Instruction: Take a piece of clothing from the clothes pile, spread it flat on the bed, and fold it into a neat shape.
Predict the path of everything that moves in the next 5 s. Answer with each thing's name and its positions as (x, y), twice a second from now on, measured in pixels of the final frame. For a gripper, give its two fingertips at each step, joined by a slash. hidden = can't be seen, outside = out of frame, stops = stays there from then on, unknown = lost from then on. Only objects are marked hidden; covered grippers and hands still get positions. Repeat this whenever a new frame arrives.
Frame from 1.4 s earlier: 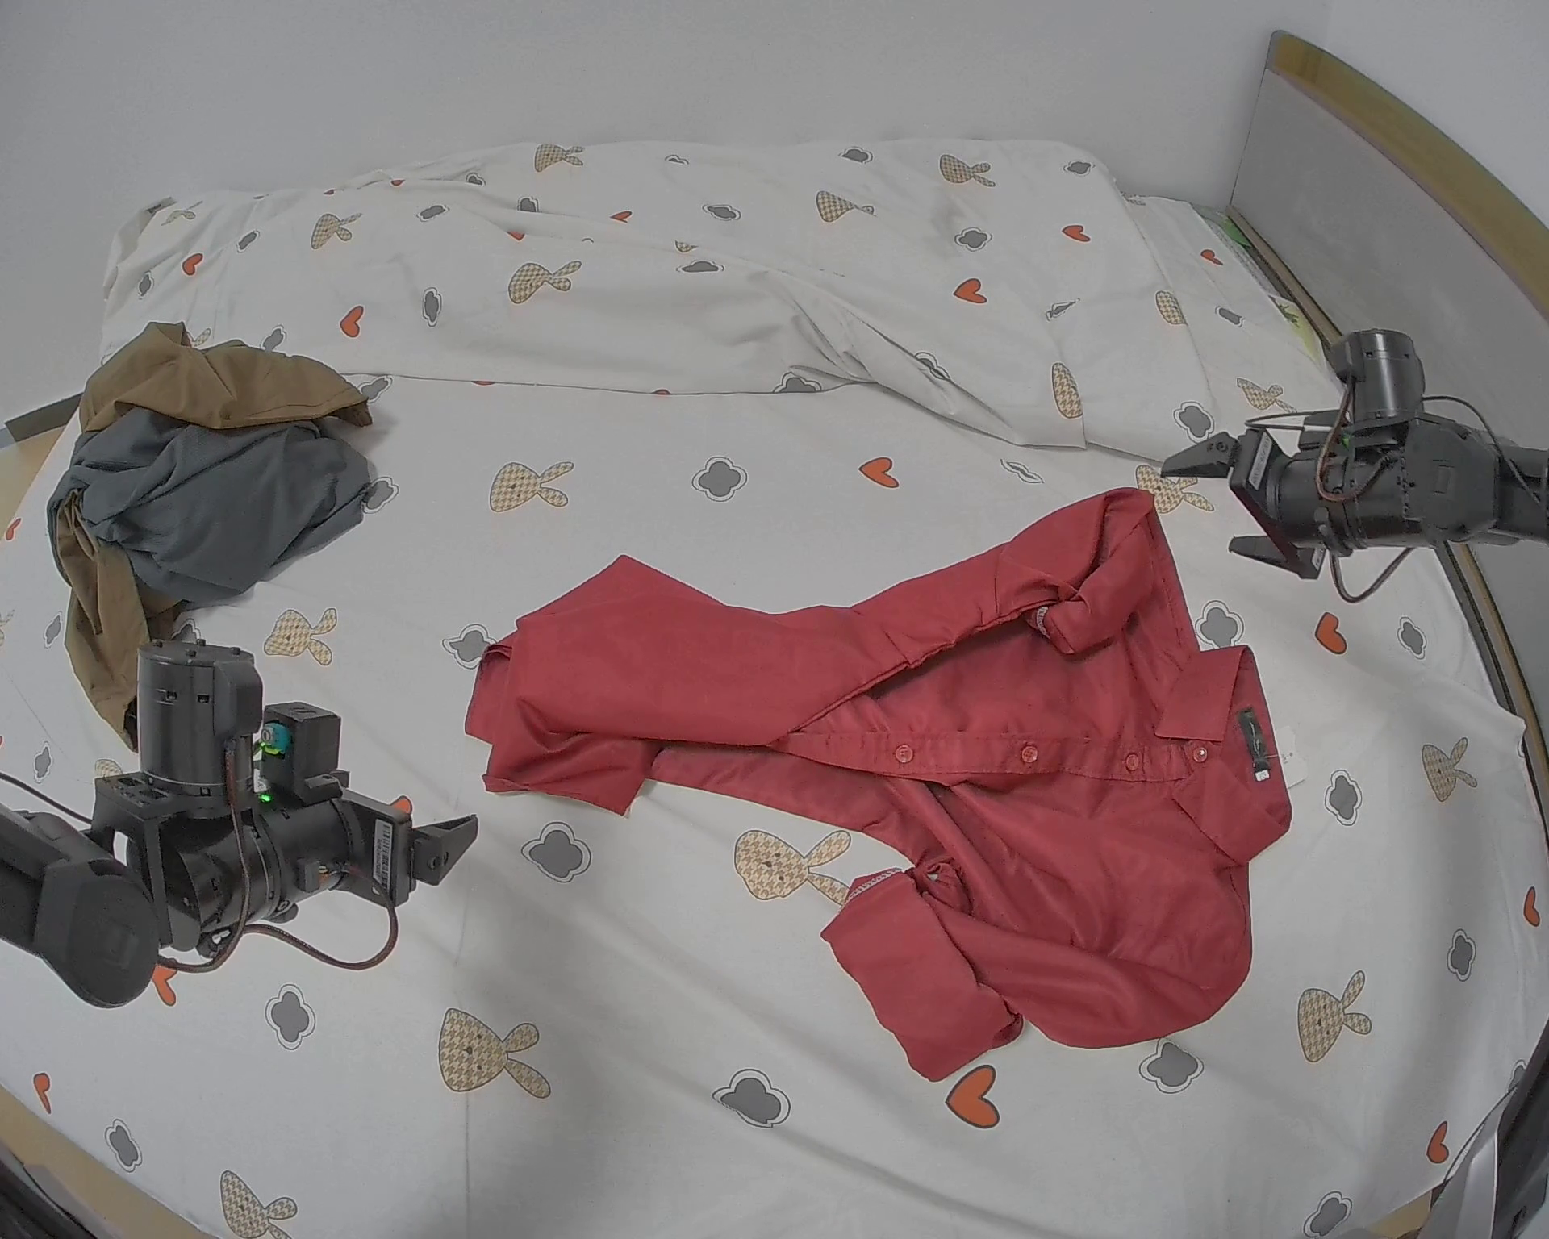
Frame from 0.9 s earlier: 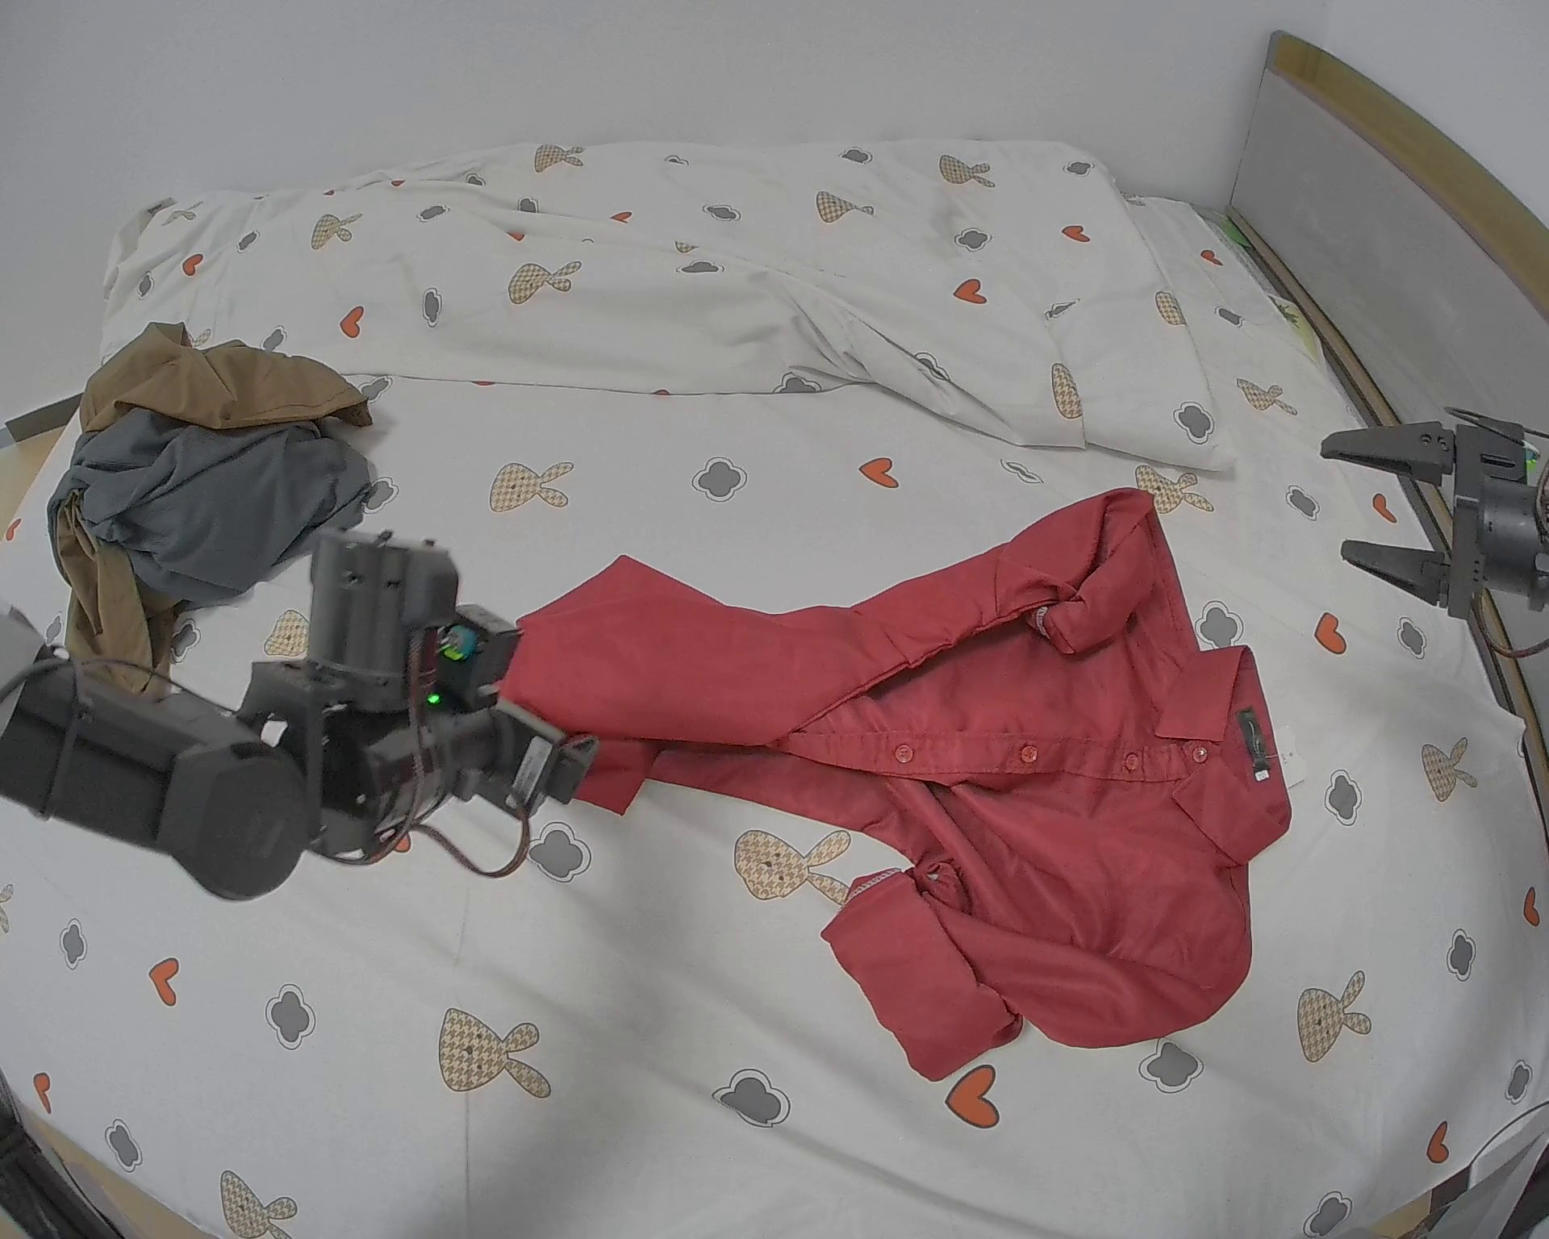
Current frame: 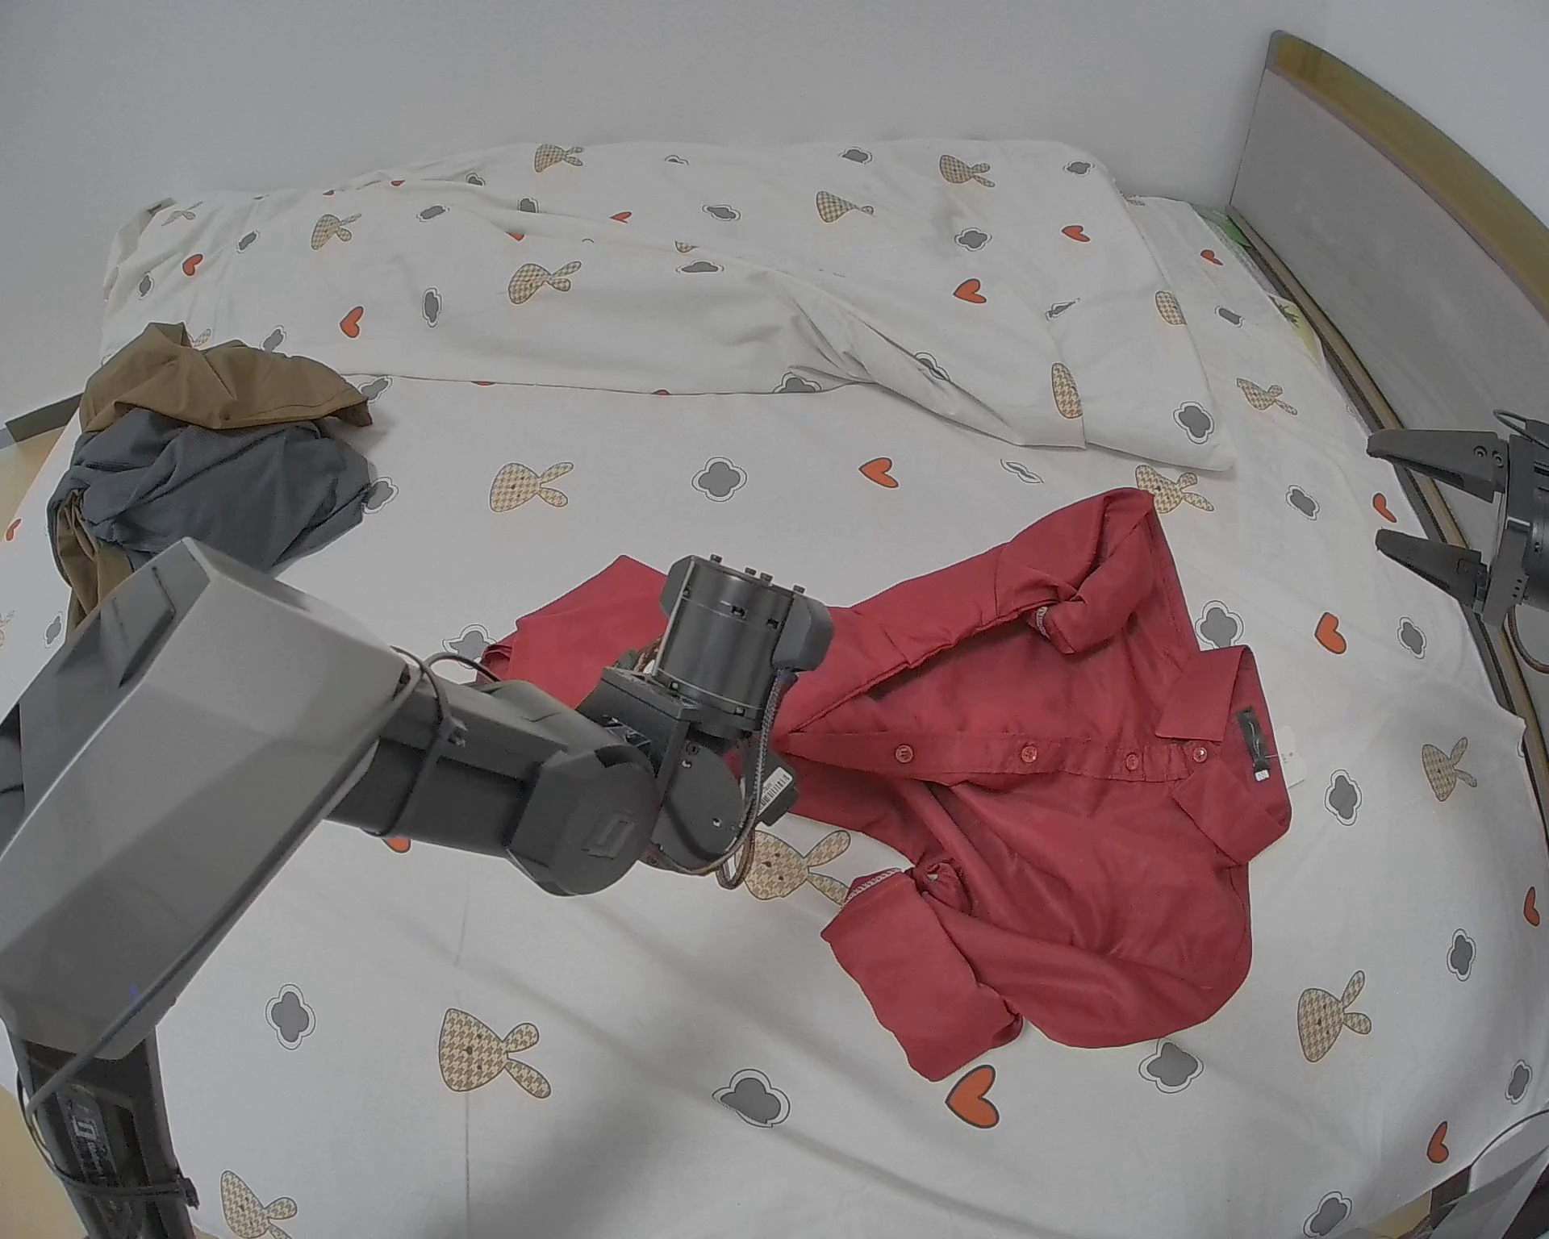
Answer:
red button-up shirt: (949, 760) (949, 754) (949, 748) (938, 737) (925, 728) (922, 736) stops
robot's left gripper: (661, 669)/(768, 761) (657, 646)/(760, 733) (575, 523)/(682, 596) (624, 532)/(632, 537) (588, 488)/(593, 491) (591, 575)/(596, 578) (558, 506)/(563, 509) (493, 476)/(601, 528) (427, 527)/(536, 575) (423, 571)/(532, 591) (450, 586)/(552, 577)
robot's right gripper: (1377, 433)/(1384, 531) (1377, 435)/(1384, 532) (1374, 438)/(1380, 536) (1370, 442)/(1377, 539) (1368, 443)/(1375, 541) (1362, 450)/(1370, 547) (1350, 458)/(1357, 555) (1344, 462)/(1352, 559) (1336, 470)/(1343, 566) (1331, 475)/(1338, 571) (1326, 479)/(1332, 575)

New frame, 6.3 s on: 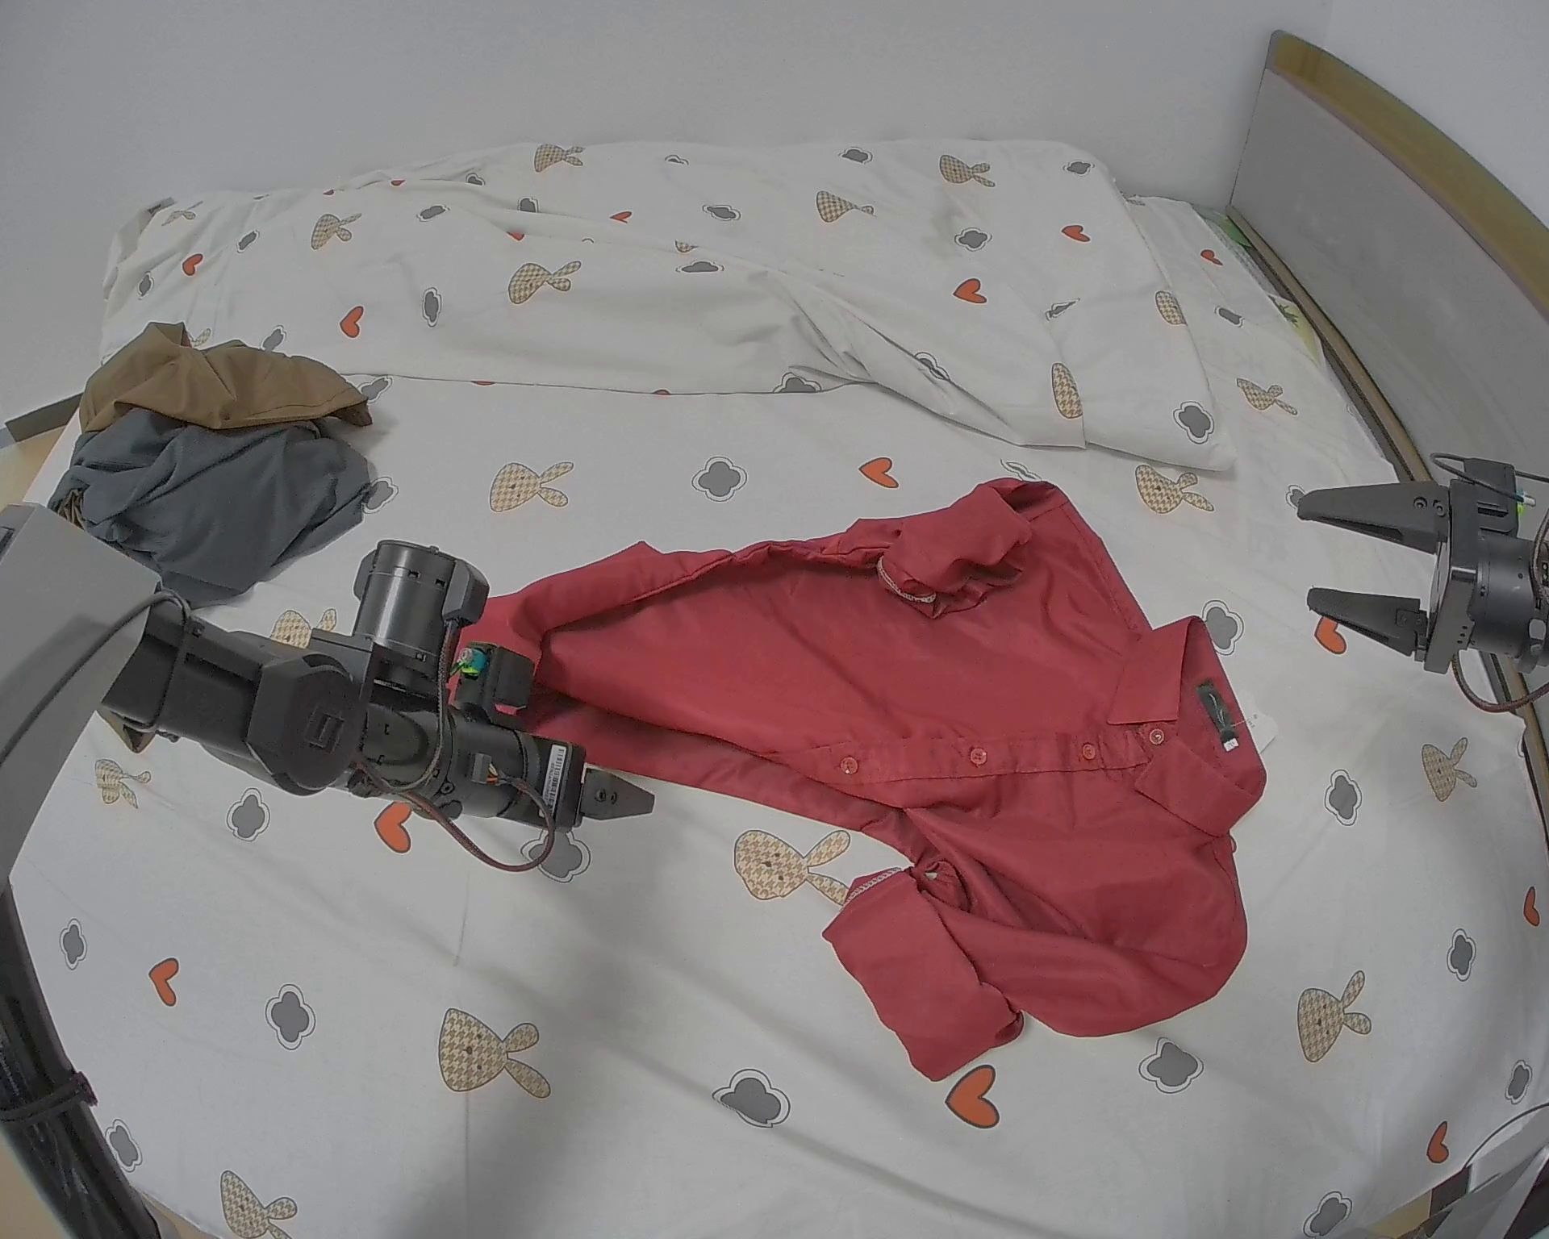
robot's left gripper: (547, 773)/(652, 796) (526, 682)/(628, 694) (487, 562)/(584, 562) (493, 682)/(586, 683) (458, 649)/(558, 658) (445, 598)/(545, 629) (479, 797)/(578, 825) (464, 772)/(558, 771) (477, 744)/(556, 722) (469, 737)/(545, 713) (506, 730)/(510, 729)
robot's right gripper: (1307, 495)/(1315, 590) (1304, 499)/(1312, 593) (1293, 509)/(1303, 604) (1280, 525)/(1292, 618) (1273, 532)/(1285, 624) (1266, 538)/(1279, 630) (1244, 557)/(1265, 646) (1233, 569)/(1256, 656) (1224, 576)/(1248, 663) (1219, 582)/(1243, 668) (1213, 587)/(1238, 673)

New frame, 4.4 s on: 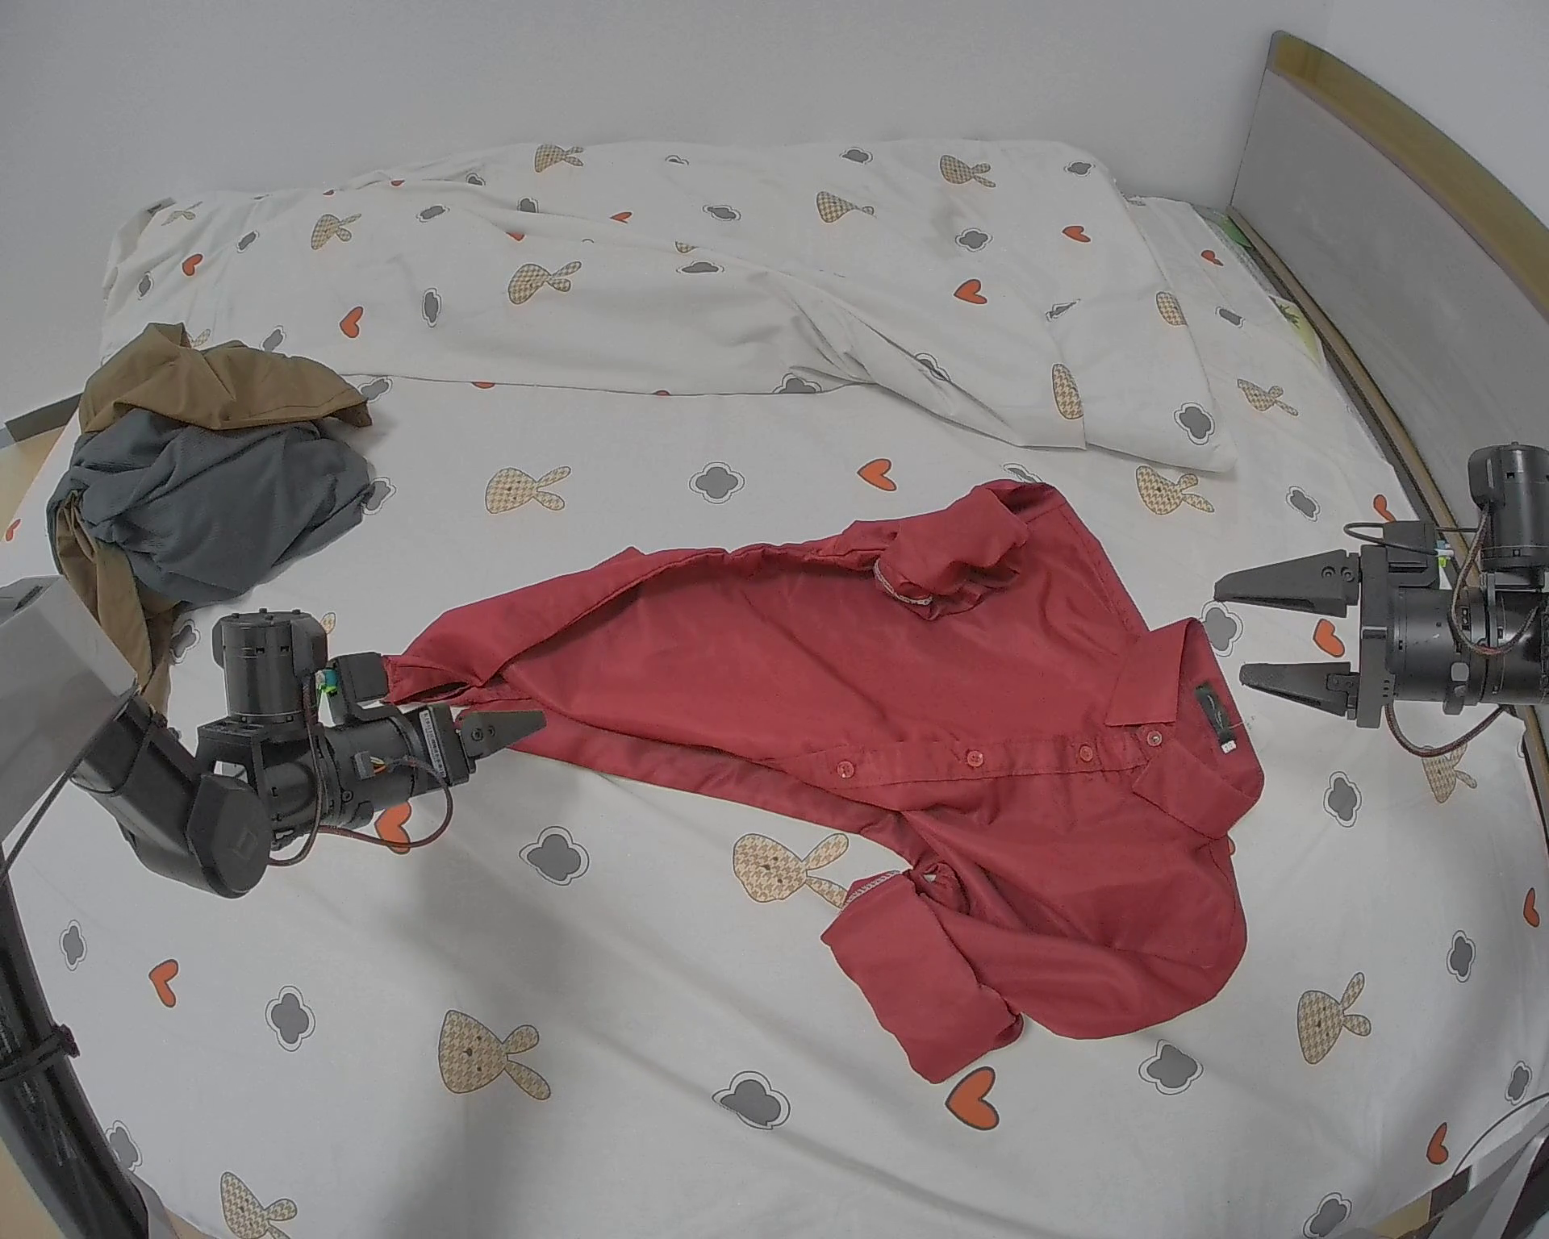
red button-up shirt: (905, 736) (905, 736) (903, 736) (883, 746) (862, 756) (850, 761) (843, 764) (839, 767) (836, 772) (832, 784) (791, 825)
robot's left gripper: (468, 740)/(545, 716) (503, 731)/(515, 727) (490, 718)/(493, 717) (408, 700)/(411, 698) (311, 707)/(315, 705) (272, 706)/(275, 705) (290, 723)/(293, 722) (299, 734)/(302, 733) (306, 757)/(310, 757) (299, 766)/(302, 766) (241, 904)/(244, 903)
robot's right gripper: (1221, 580)/(1245, 666) (1214, 587)/(1239, 673) (1213, 586)/(1238, 672) (1207, 589)/(1232, 675) (1193, 604)/(1219, 689) (1209, 750)/(1250, 822) (1162, 908)/(1229, 936) (1120, 946)/(1179, 979) (1108, 926)/(1138, 947) (1166, 934)/(1168, 936) (1243, 969)/(1245, 973)

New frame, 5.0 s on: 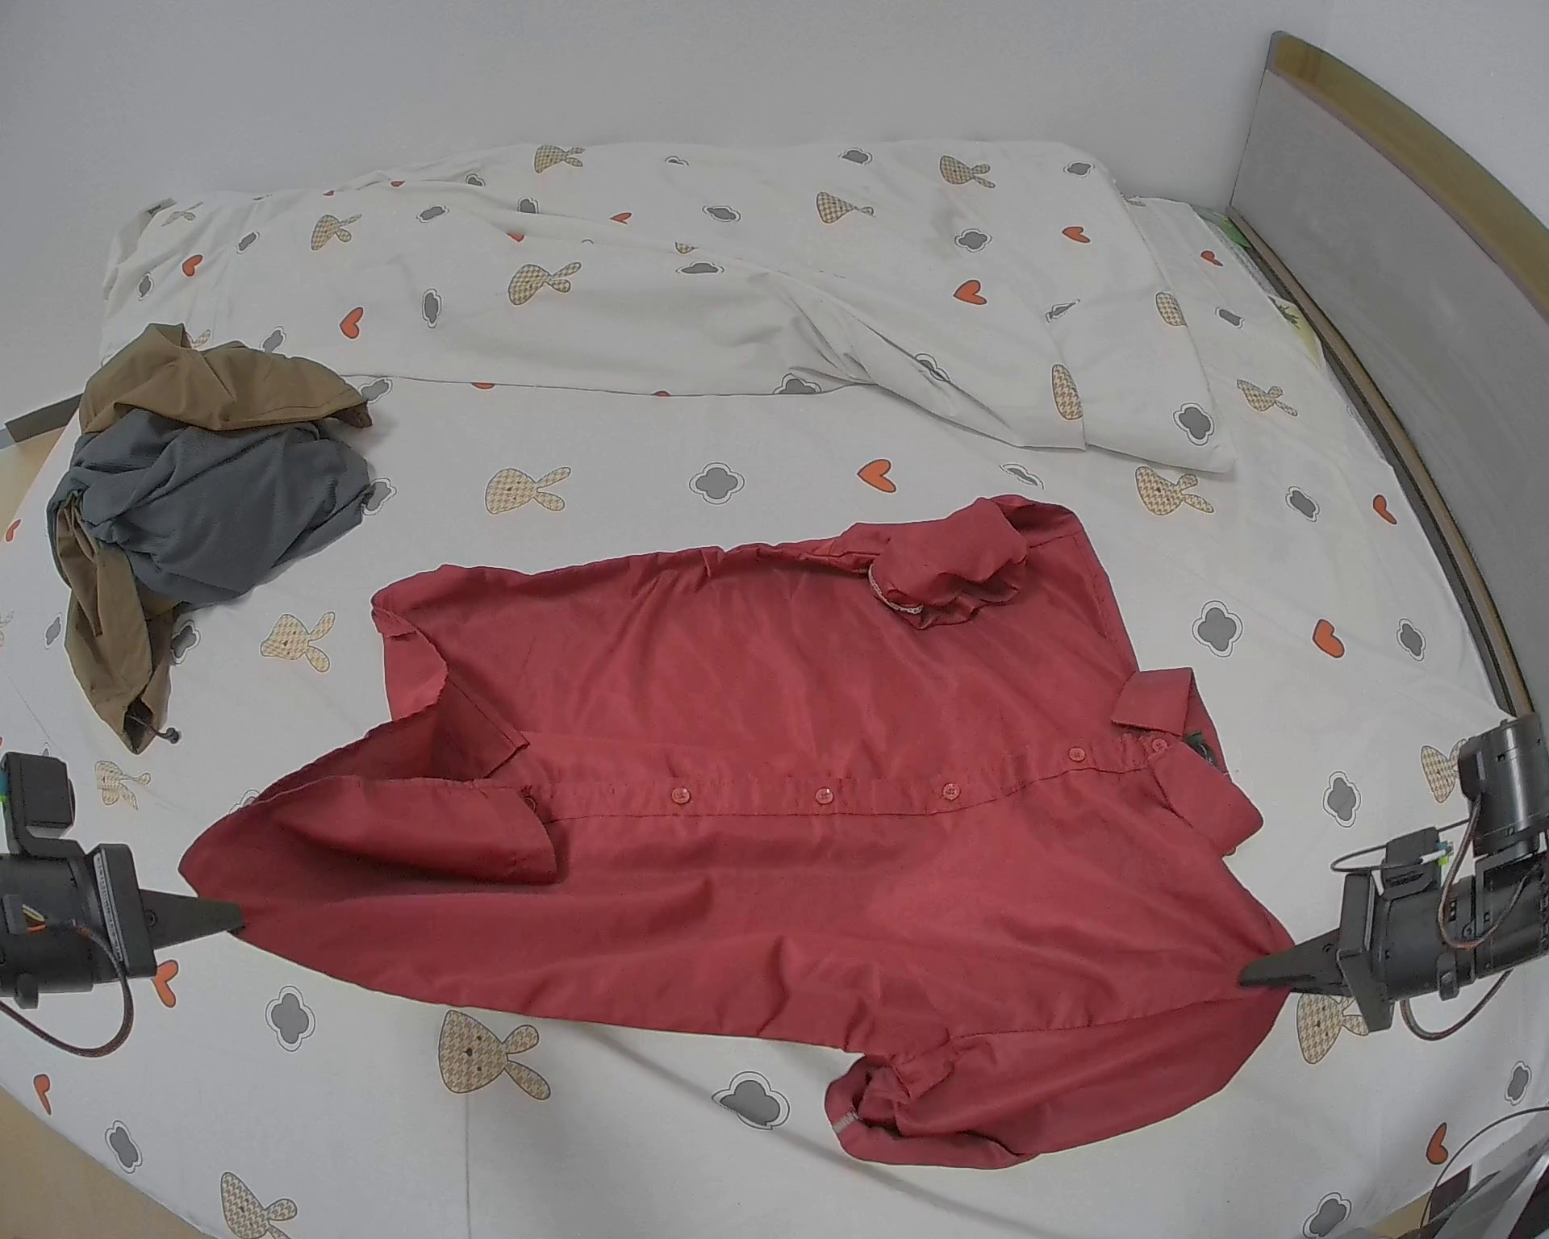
red button-up shirt: (791, 825) (784, 845) (779, 871) (776, 871) (773, 871) (770, 871) (770, 871) (762, 869) (752, 865) stops
robot's left gripper: (241, 904)/(244, 903) (252, 1018)/(256, 1017) (255, 1085)/(259, 1084) (210, 1116)/(294, 1093) (215, 969)/(273, 926) (283, 916)/(387, 910) (383, 930)/(502, 979) (421, 911)/(535, 953) (457, 924)/(480, 932) (368, 913)/(373, 914) (307, 895)/(395, 901)
robot's right gripper: (1243, 969)/(1245, 973) (1259, 964)/(1262, 967) (1252, 1019)/(1255, 1021) (1235, 1015)/(1298, 1044) (1297, 845)/(1338, 896) (1276, 791)/(1302, 845) (1252, 860)/(1251, 897) (1244, 882)/(1243, 923) stops

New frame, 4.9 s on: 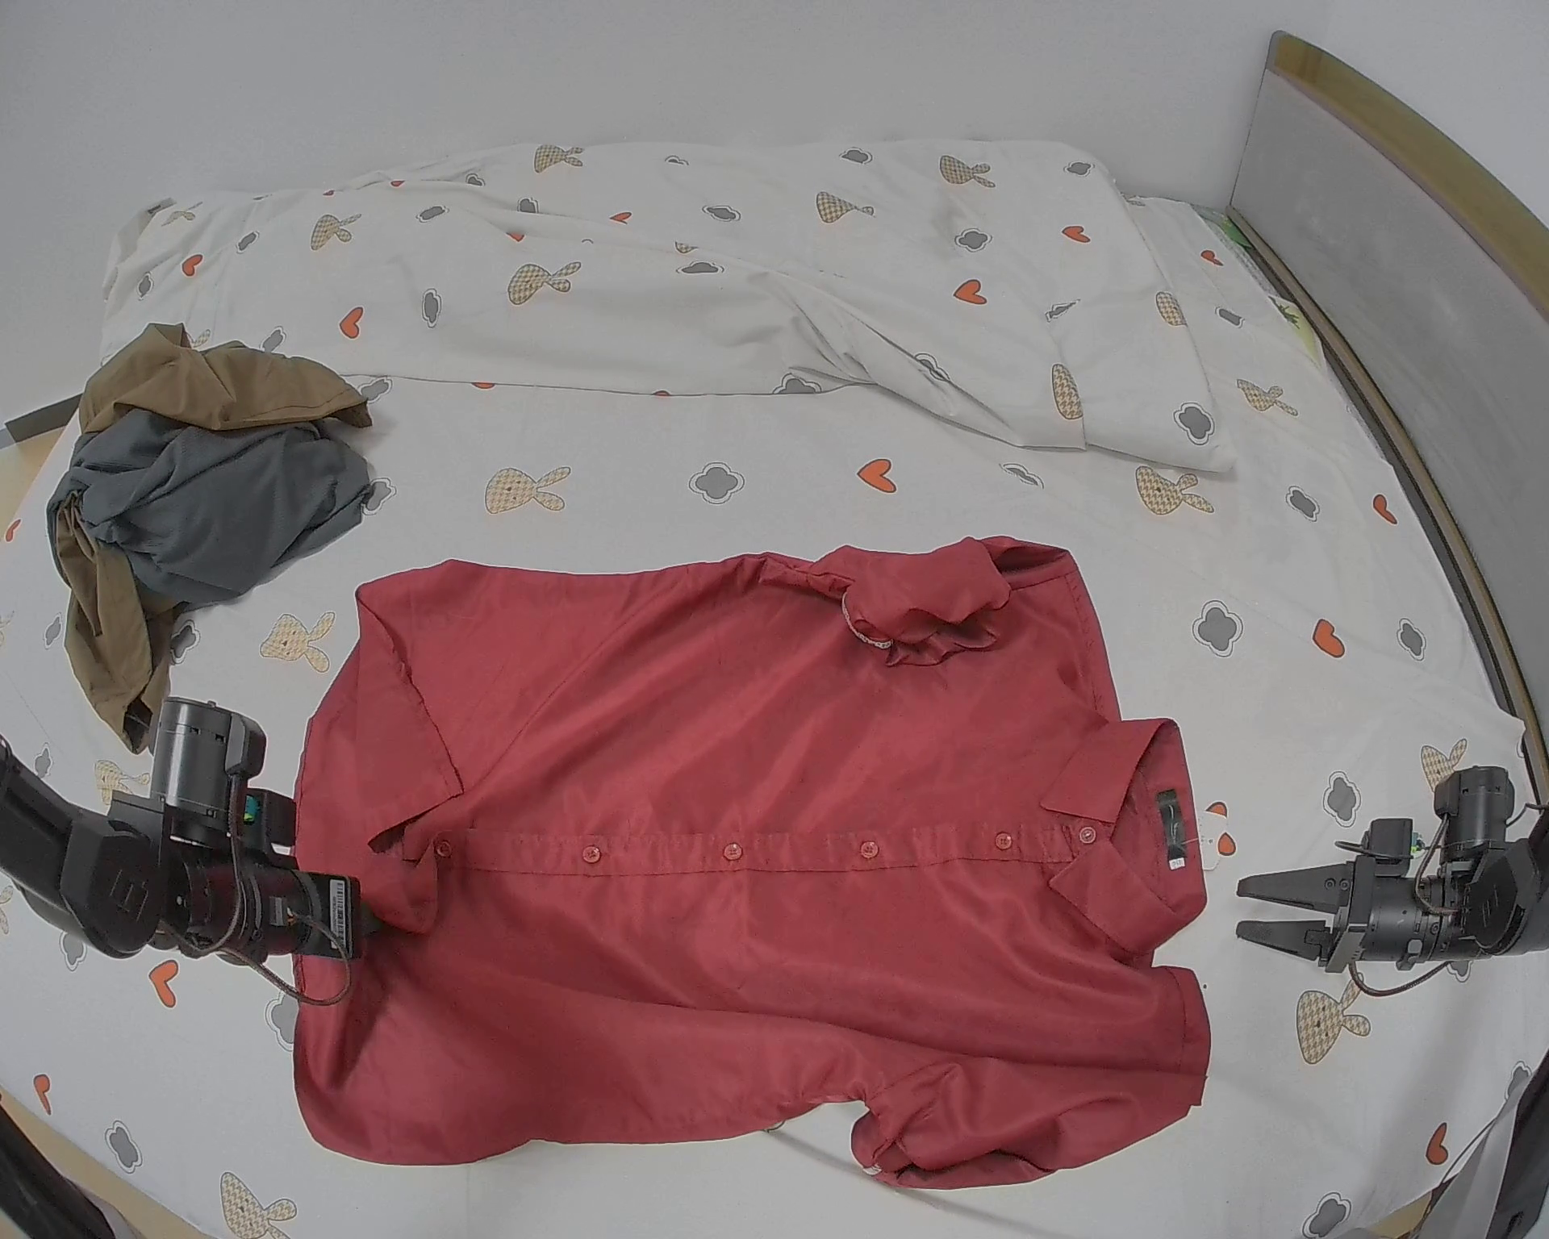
red button-up shirt: (743, 864) (741, 861) (738, 861) (754, 863) (770, 864) (796, 866) stops
robot's left gripper: (334, 905)/(380, 910) (213, 870)/(310, 863) (151, 870)/(238, 852) (146, 866)/(228, 844) (179, 854)/(266, 840) (221, 829)/(313, 821) (274, 778)/(374, 757) (370, 771)/(494, 760) (421, 756)/(547, 755) (438, 757)/(561, 761) (361, 763)/(480, 764)
robot's right gripper: (1243, 883)/(1241, 924) (1239, 865)/(1245, 904) (1160, 792)/(1170, 841) (1161, 812)/(1162, 816) (1235, 779)/(1236, 783) (1267, 768)/(1268, 772) (1261, 746)/(1272, 801) (1288, 757)/(1297, 814) stops

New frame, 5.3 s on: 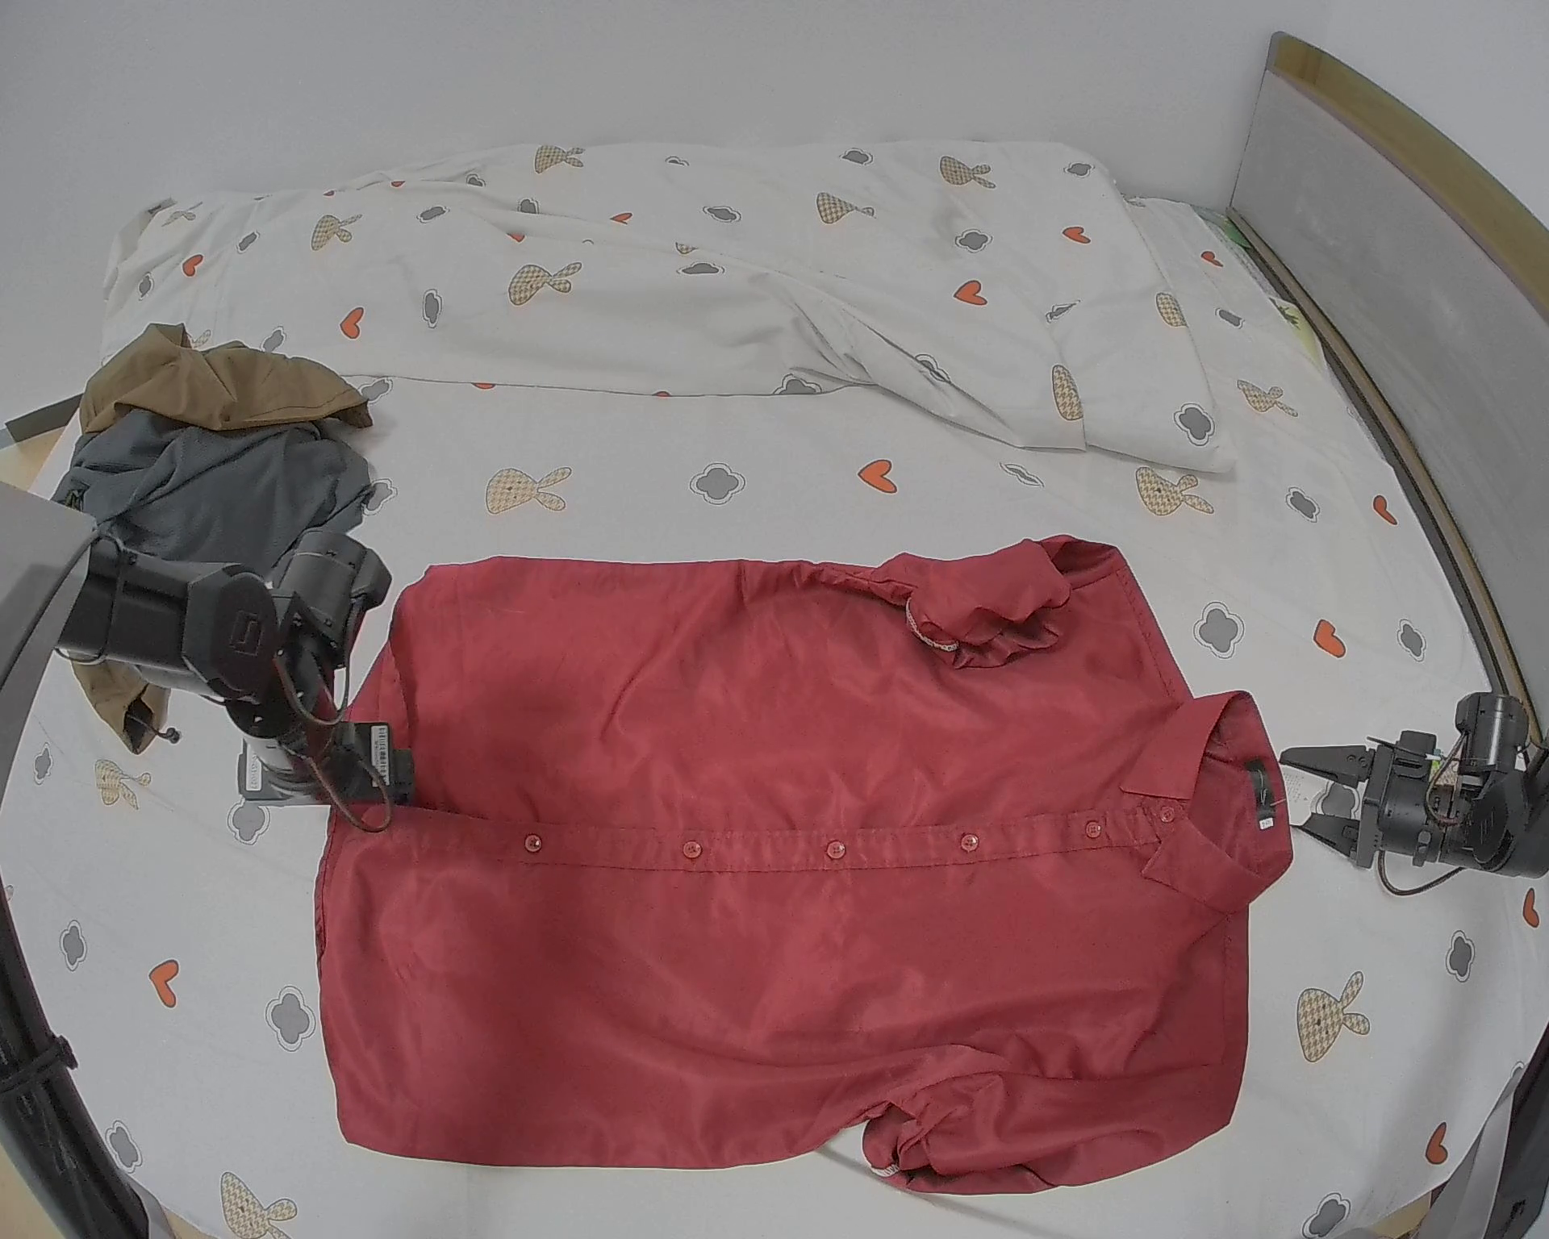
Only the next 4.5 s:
robot's left gripper: (295, 796)/(409, 793) (232, 787)/(338, 766) (242, 771)/(342, 732) (266, 708)/(343, 662) (259, 707)/(328, 673) (269, 717)/(335, 690) (283, 729)/(350, 706) (287, 733)/(356, 712) (298, 745)/(367, 725) (306, 754)/(376, 735)
robot's right gripper: (1286, 761)/(1294, 821) (1285, 762)/(1294, 821) (1287, 761)/(1295, 820) (1334, 655)/(1332, 709) (1339, 552)/(1316, 608) (1092, 578)/(1124, 675) (1058, 810)/(1125, 905) (1095, 1080)/(1179, 1075) (1119, 1225)/(1189, 1181) (1115, 1225)/(1175, 1175)

